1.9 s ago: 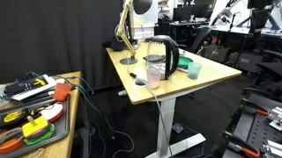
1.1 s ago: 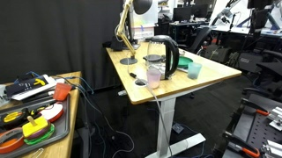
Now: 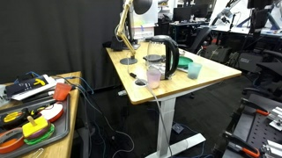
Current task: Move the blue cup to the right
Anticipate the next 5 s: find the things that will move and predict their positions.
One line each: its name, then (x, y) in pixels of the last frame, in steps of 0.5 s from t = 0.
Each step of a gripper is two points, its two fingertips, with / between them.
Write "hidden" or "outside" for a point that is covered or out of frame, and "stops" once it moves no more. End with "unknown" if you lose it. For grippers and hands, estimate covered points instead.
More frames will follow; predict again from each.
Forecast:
gripper: (253, 33)/(256, 38) (243, 23)/(245, 29) (238, 22)/(240, 29) (233, 22)/(235, 28) (218, 17)/(220, 21) (218, 17)/(220, 22) (218, 17)/(220, 21) (211, 15)/(210, 18) (210, 16)/(209, 19) (210, 22)/(209, 26) (208, 38)/(209, 41)

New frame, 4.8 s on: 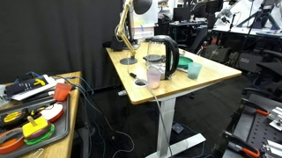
translucent blue cup: (194, 71) (194, 71) (194, 71) (194, 71) (194, 71) (194, 71) (194, 70) (193, 69) (194, 69) (195, 68) (202, 56)
gripper: (209, 34)/(209, 37) (208, 39)/(209, 41) (204, 41)/(205, 44) (198, 53)/(199, 56) (197, 56)/(198, 59) (193, 60)/(193, 63) (194, 64)/(194, 67) (194, 65)/(193, 67) (194, 66)/(194, 66) (196, 67)/(196, 67) (202, 55)/(202, 55)

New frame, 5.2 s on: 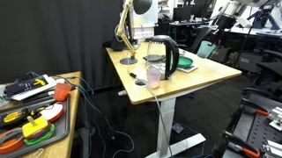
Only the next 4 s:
translucent blue cup: (205, 50) (210, 46) (211, 45) (212, 47) (212, 48) (215, 48) (218, 57) (214, 59) (211, 62)
gripper: (208, 48)/(208, 48) (216, 42)/(215, 42) (218, 47)/(217, 47) (218, 48)/(217, 48) (218, 48)/(217, 48) (223, 48)/(222, 48) (224, 56)/(224, 56) (221, 57)/(220, 57) (217, 59)/(216, 59)

